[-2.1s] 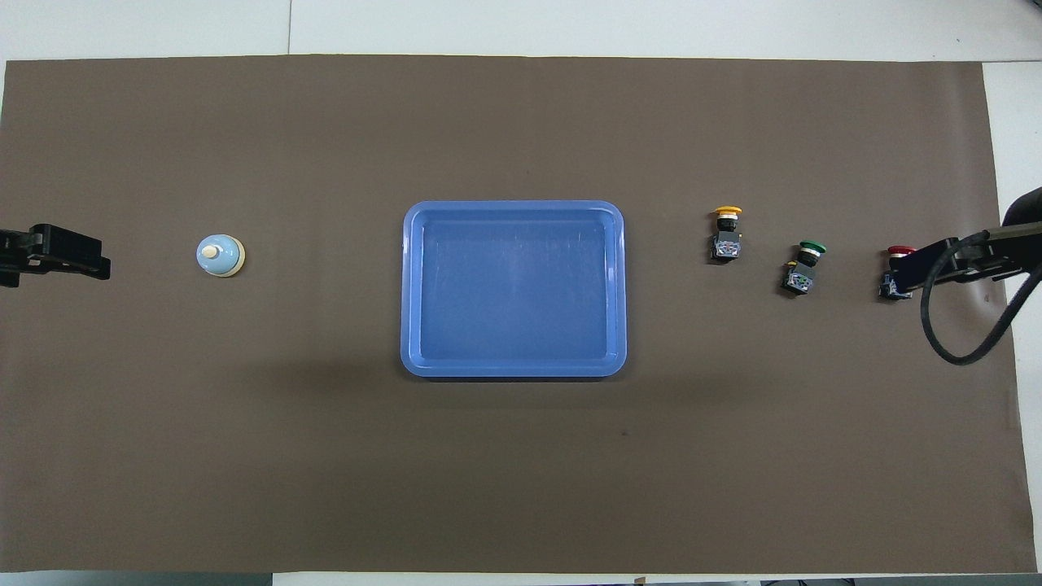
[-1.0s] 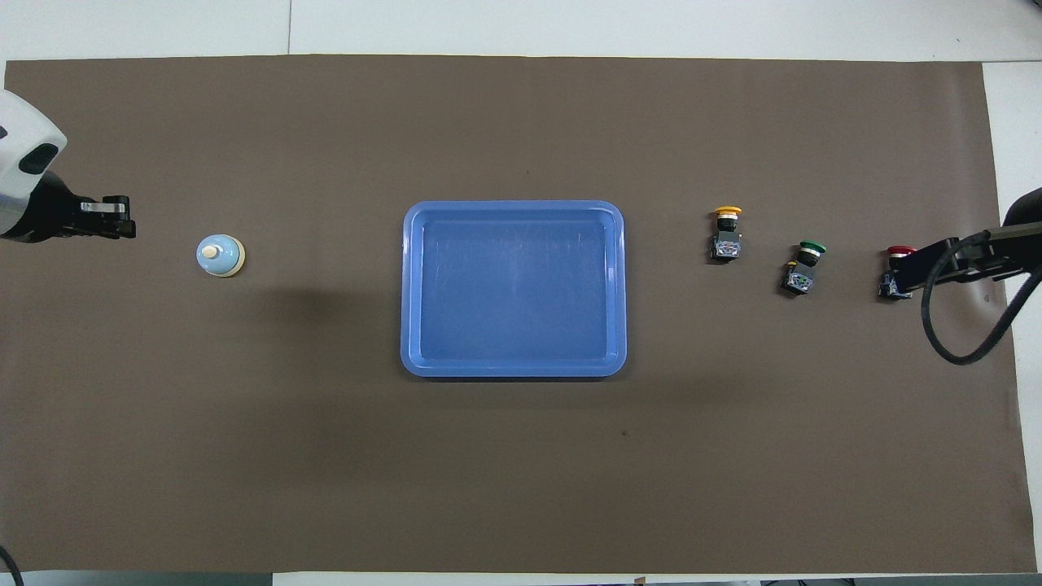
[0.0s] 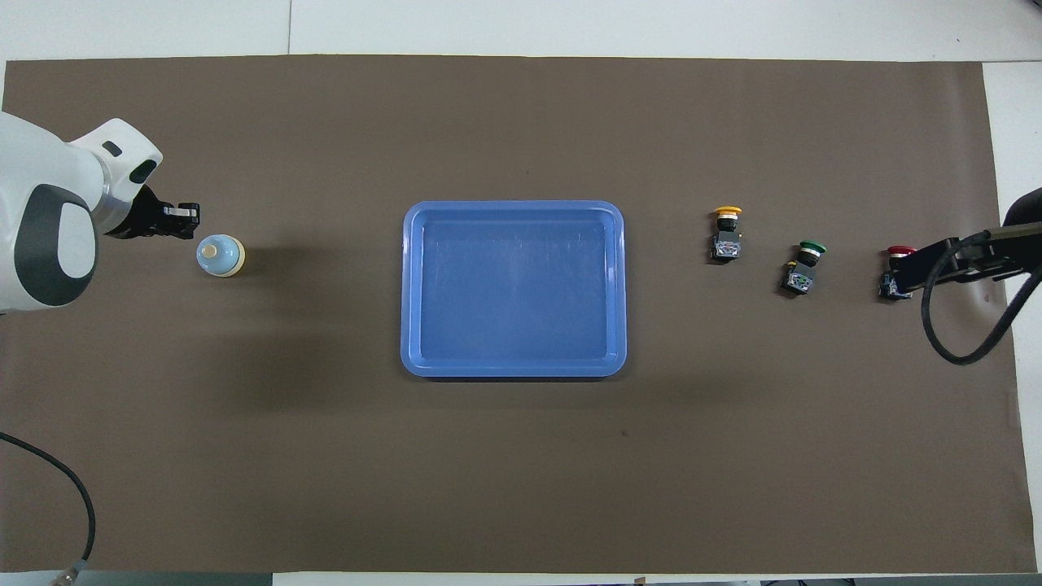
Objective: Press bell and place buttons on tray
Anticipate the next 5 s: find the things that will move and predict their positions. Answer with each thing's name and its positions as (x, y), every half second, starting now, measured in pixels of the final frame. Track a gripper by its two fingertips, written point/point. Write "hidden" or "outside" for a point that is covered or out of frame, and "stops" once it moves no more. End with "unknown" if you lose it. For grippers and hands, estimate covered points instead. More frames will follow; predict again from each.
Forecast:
robot's left gripper: (186, 230)/(185, 230) (197, 240)/(197, 241) (204, 247)/(203, 247) (187, 245)/(187, 245) (118, 252)/(78, 256) (113, 259)/(27, 266) (112, 261)/(26, 268) (117, 278)/(32, 284) stops
robot's right gripper: (992, 269)/(903, 281) (992, 269)/(903, 281) (992, 269)/(903, 281) (992, 269)/(903, 281) (992, 269)/(903, 281) (992, 269)/(903, 281) (993, 271)/(904, 282) (994, 273)/(905, 284) (918, 259)/(835, 267) (805, 234)/(738, 237) (764, 238)/(707, 238)

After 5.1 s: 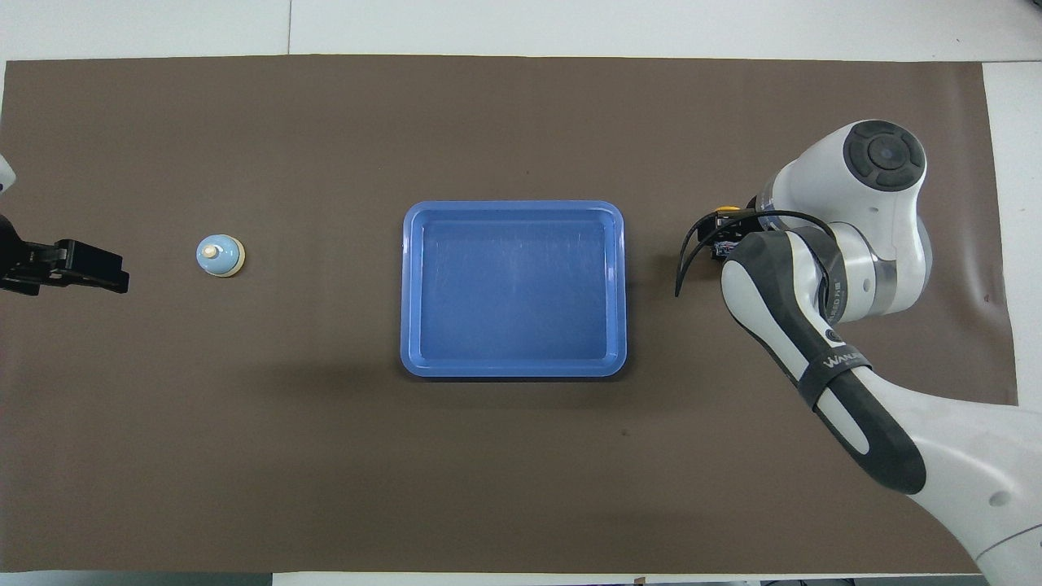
yellow push button: (726, 234) (726, 234) (727, 234) (703, 216) hidden hidden hidden hidden (580, 283) stops
robot's right gripper: (763, 239)/(705, 238) (756, 251)/(702, 248) (738, 252)/(714, 251) (714, 234)/(687, 234) (602, 273)/(575, 271) (592, 293)/(567, 292) (592, 303)/(567, 301) (612, 300)/(555, 291) (733, 247)/(668, 233) (854, 248)/(789, 237) (847, 263)/(786, 252)

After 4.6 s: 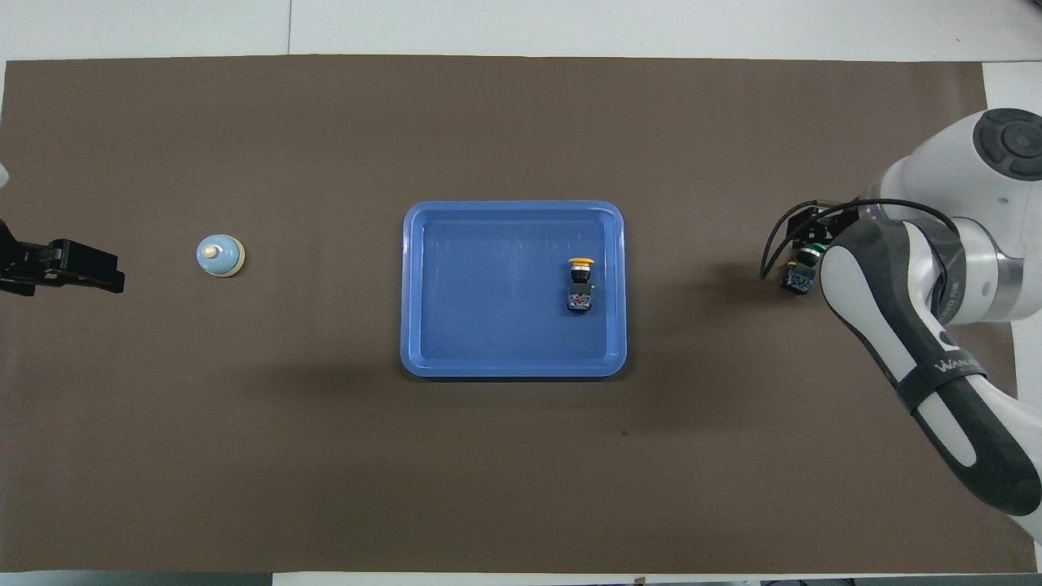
green push button: (803, 267) (803, 267) (803, 267) (803, 269) (777, 249) hidden hidden hidden hidden hidden (526, 293)
robot's right gripper: (861, 253)/(798, 241) (841, 266)/(782, 255) (828, 283)/(776, 273) (810, 280)/(785, 276) (758, 252)/(730, 250) (640, 268)/(611, 265) (557, 296)/(531, 292) (537, 297)/(513, 294) (537, 307)/(505, 302) (577, 291)/(521, 274) (771, 230)/(705, 214)

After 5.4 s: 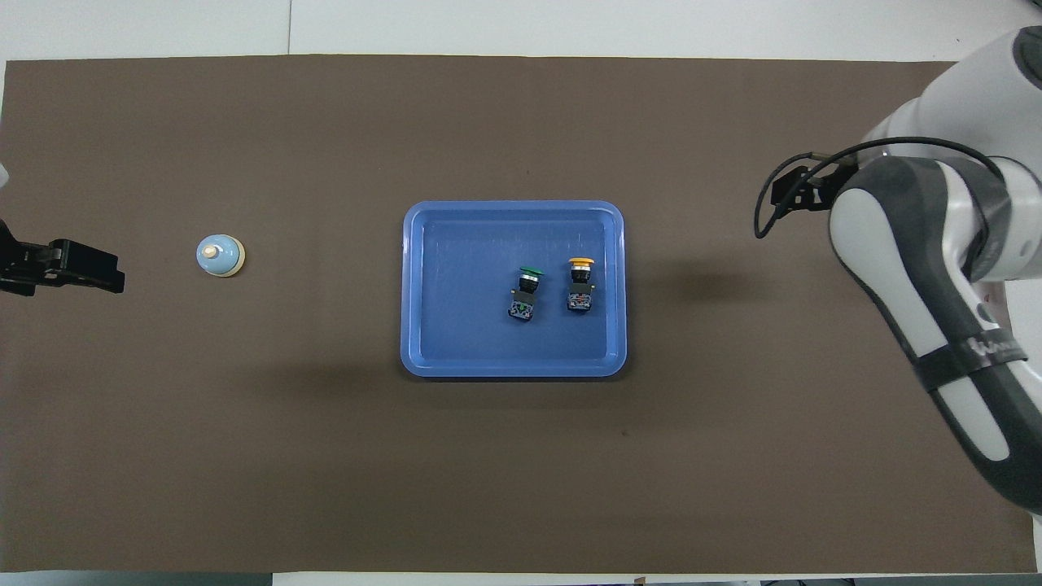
red push button: hidden (897, 272) (897, 272) (899, 273) (870, 255) (753, 245) (638, 252) hidden hidden hidden (461, 308)
robot's left gripper: (113, 282)/(27, 286) (113, 282)/(27, 286) (113, 282)/(27, 286) (113, 282)/(27, 286) (113, 282)/(27, 286) (113, 282)/(27, 286) (113, 282)/(27, 286) (113, 282)/(27, 286) (113, 282)/(27, 286) (114, 282)/(29, 286) (102, 269)/(72, 271)
robot's right gripper: (929, 237)/(862, 224) (935, 272)/(874, 257) (940, 289)/(881, 274) (911, 289)/(884, 282) (887, 278)/(862, 273) (759, 247)/(731, 242) (588, 299)/(560, 297) (507, 298)/(480, 296) (485, 303)/(460, 302) (479, 320)/(449, 319) (534, 284)/(474, 273)

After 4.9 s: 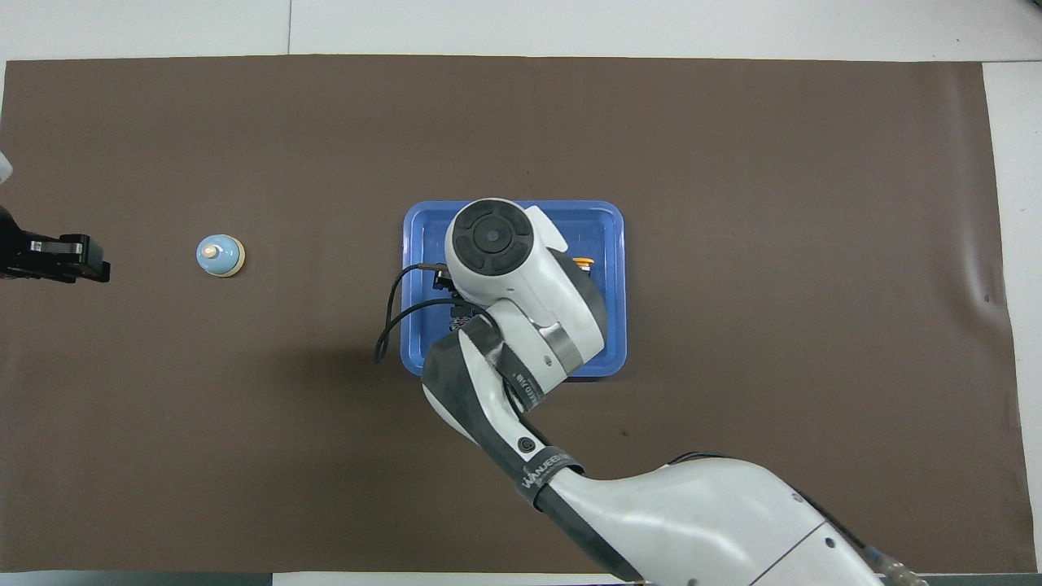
robot's left gripper: (103, 273)/(61, 275) (137, 244)/(137, 244) (166, 241)/(165, 241) (166, 242)/(165, 242) (165, 233)/(164, 233) (169, 233)/(169, 233) (171, 236)/(170, 236) (181, 239)/(180, 239) (192, 250)/(192, 250) (196, 248)/(195, 249) (202, 247)/(202, 247)
robot's right gripper: (519, 297)/(460, 289) (662, 225)/(598, 209) (828, 212)/(757, 207) (963, 243)/(879, 245) (1013, 281)/(922, 289) (1005, 275)/(914, 285) stops

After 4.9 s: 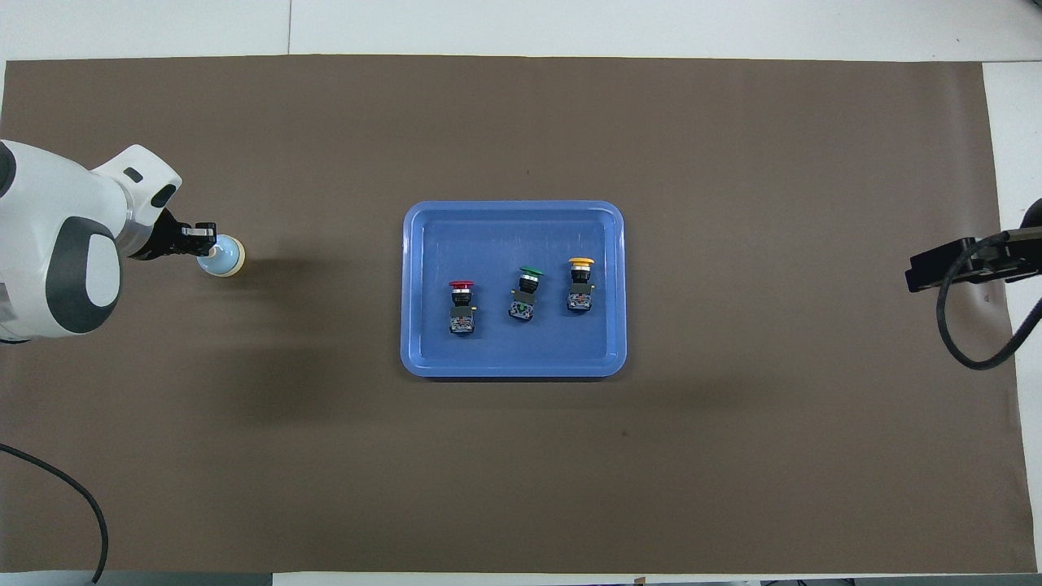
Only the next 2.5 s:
robot's left gripper: (201, 247)/(200, 247) (204, 246)/(203, 246) (174, 249)/(173, 250) (104, 263)/(42, 271) (87, 279)/outside (100, 281)/(12, 292)

